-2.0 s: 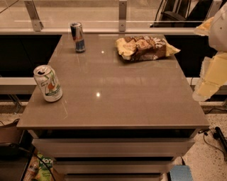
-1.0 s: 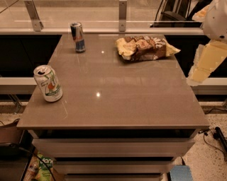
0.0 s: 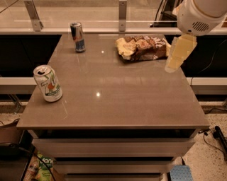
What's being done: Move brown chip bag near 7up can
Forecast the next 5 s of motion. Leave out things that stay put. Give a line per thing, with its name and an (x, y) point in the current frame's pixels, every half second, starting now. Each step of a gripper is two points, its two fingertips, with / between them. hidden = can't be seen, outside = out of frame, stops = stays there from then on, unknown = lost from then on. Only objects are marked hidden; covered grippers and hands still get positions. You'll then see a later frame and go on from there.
robot gripper: (170, 70)/(174, 13) (162, 65)/(168, 12) (153, 59)/(162, 13) (151, 57)/(161, 16) (150, 56)/(160, 18) (150, 56)/(159, 20) (148, 57)/(156, 24) (144, 59)/(152, 29) (141, 62)/(147, 33) (141, 63)/(146, 35) (141, 63)/(145, 35)

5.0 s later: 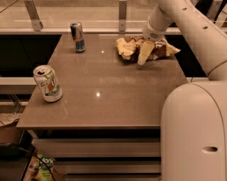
robot gripper: (141, 63)/(145, 35) (139, 60)/(142, 39) (139, 57)/(141, 43) (139, 54)/(141, 46) stops

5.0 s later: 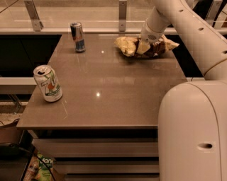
brown chip bag: (145, 46) (145, 45) (145, 45) (145, 42) (145, 39) (145, 39) (143, 43) (139, 50) (135, 57) (128, 66) (123, 71)
robot gripper: (139, 53)/(140, 47) (141, 48)/(142, 42) (141, 46)/(142, 40) (141, 43)/(142, 37) (141, 40)/(142, 34) (140, 40)/(141, 34) (138, 44)/(139, 38) (135, 51)/(136, 45) (132, 58)/(133, 52) (124, 67)/(126, 61) (116, 74)/(118, 68)

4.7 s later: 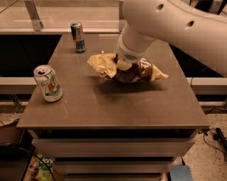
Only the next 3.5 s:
brown chip bag: (126, 69) (122, 72) (118, 75) (114, 78) (111, 79) (109, 81) (109, 82) (109, 84)
robot gripper: (121, 70)/(123, 64) (114, 76)/(116, 70) (106, 82)/(108, 76) (99, 87)/(102, 80) (95, 89)/(98, 82) (92, 90)/(95, 83) (92, 94)/(97, 79) (91, 99)/(98, 75)

